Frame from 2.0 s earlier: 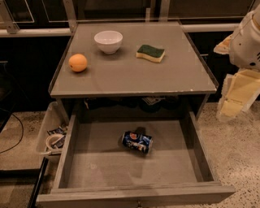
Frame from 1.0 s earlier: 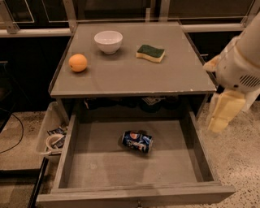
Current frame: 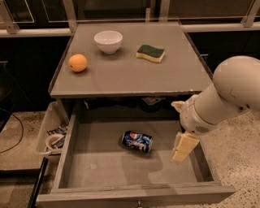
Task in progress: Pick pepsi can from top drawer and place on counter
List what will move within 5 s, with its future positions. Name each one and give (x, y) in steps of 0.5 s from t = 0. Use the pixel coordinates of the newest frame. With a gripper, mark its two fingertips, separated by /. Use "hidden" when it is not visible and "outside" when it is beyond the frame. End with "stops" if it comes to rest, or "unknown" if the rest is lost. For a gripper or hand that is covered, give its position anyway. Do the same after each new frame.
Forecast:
white gripper with yellow fingers: (175, 162)/(171, 104) (165, 165)/(165, 110) (155, 167)/(159, 116) (146, 167)/(152, 119) (138, 167)/(146, 120) (132, 166)/(141, 120) (129, 166)/(137, 121) (129, 165)/(136, 123) (128, 159)/(134, 127) (127, 153)/(131, 131) (131, 148)/(134, 130)

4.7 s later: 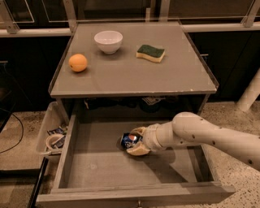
blue pepsi can: (135, 143) (141, 139) (146, 135) (152, 122) (157, 108) (162, 97) (167, 84) (172, 68) (174, 64) (175, 64) (177, 64)
white gripper with yellow fingers: (127, 151)/(130, 133) (132, 147)/(135, 128) (138, 143)/(140, 123) (144, 129)/(145, 109) (149, 116)/(151, 95) (154, 105)/(156, 84) (158, 92)/(160, 71) (162, 76)/(165, 55) (165, 70)/(168, 50) (167, 69)/(171, 51) (168, 68)/(174, 52)

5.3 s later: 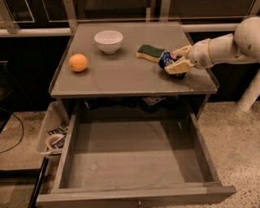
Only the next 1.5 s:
white gripper with yellow fingers: (165, 69)/(171, 53) (165, 69)/(171, 53) (166, 73)/(174, 50) (167, 79)/(178, 46)

